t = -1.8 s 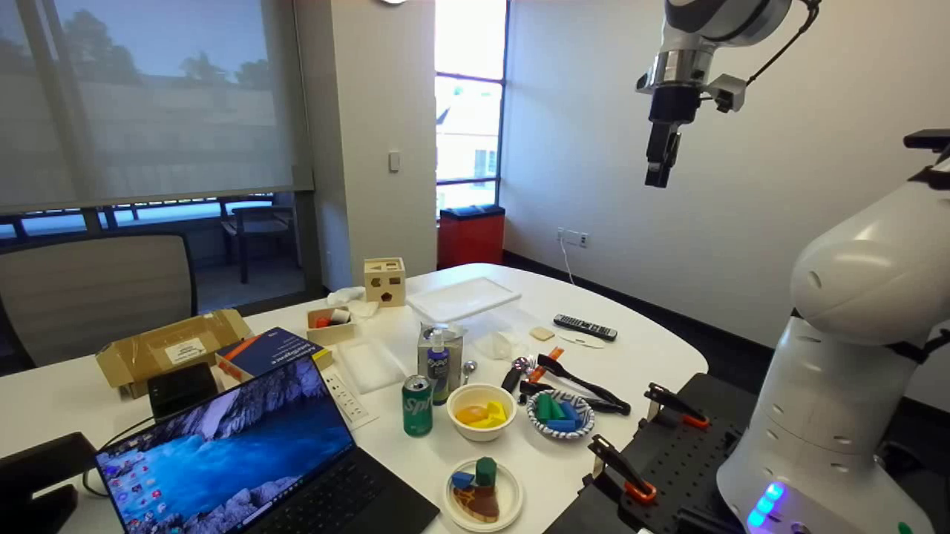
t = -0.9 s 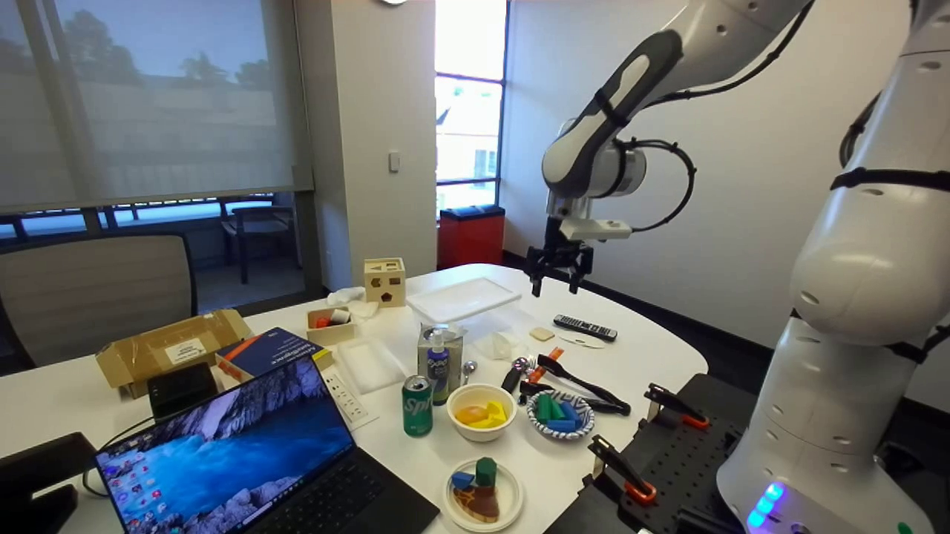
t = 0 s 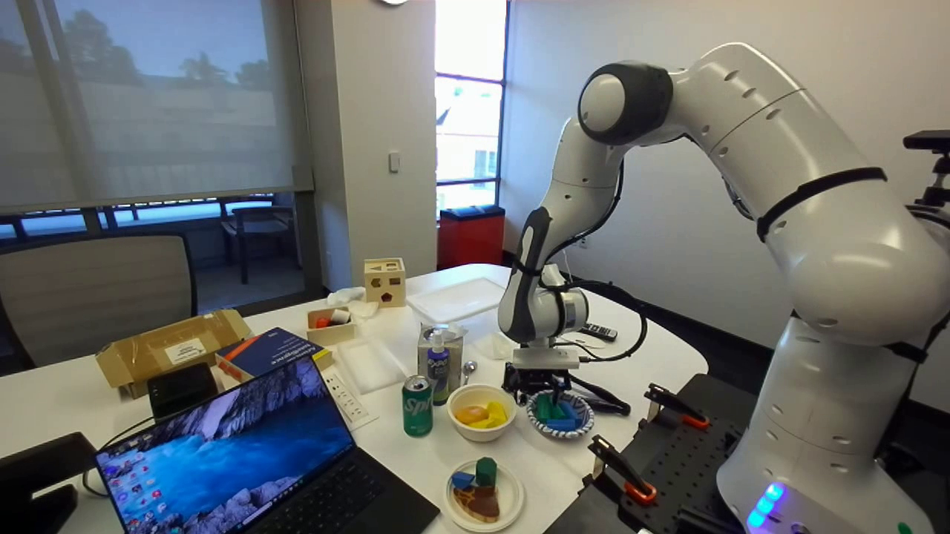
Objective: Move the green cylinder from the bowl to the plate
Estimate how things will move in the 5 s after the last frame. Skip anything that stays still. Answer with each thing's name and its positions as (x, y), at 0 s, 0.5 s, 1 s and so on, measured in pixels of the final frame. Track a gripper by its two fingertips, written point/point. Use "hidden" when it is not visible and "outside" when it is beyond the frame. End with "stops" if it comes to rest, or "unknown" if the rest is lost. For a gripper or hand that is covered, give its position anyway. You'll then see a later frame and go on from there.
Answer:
green cylinder: (545, 408) (537, 402) (537, 402) (542, 402) (545, 398) (544, 395) (538, 397) (531, 399) (524, 402) (526, 390) (527, 378)
gripper: (554, 404)/(518, 404) (550, 395)/(515, 391) (544, 398)/(509, 391) (563, 405)/(527, 397) (556, 404)/(533, 399) (550, 401)/(537, 398) (548, 391)/(535, 388) (512, 368)/(499, 364) (522, 412)/(510, 405) (555, 427)/(545, 415) (559, 388)/(551, 372)

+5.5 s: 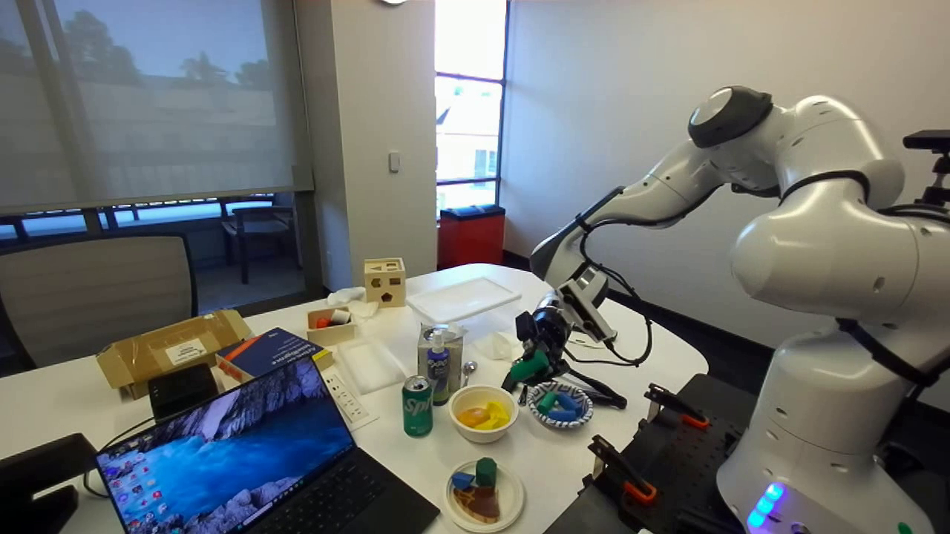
green cylinder: (528, 366) (530, 376) (537, 409) (525, 436) (513, 452) (512, 462) (510, 467) (508, 471) (505, 476) (504, 492) (505, 501)
gripper: (539, 377)/(528, 361) (541, 383)/(525, 372) (549, 414)/(531, 411) (537, 443)/(519, 442) (524, 460)/(507, 458) (525, 470)/(507, 468) (523, 477)/(506, 475) (517, 477)/(501, 475) (519, 480)/(500, 477) (532, 475)/(488, 469) (527, 453)/(483, 447)

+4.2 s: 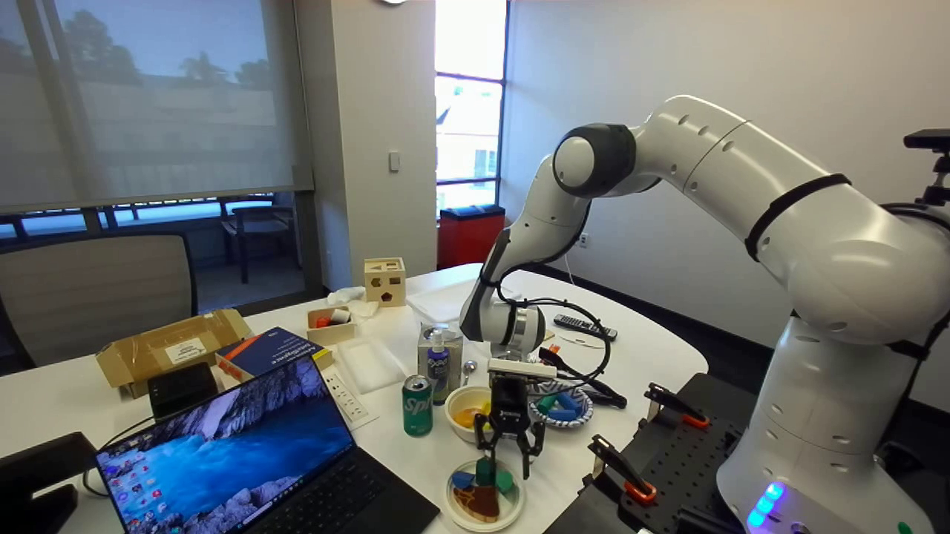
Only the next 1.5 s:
green cylinder: (503, 479) (505, 500) stops
gripper: (525, 479)/(494, 475) (532, 473)/(487, 467) (530, 426)/(487, 422) (547, 364)/(505, 369)

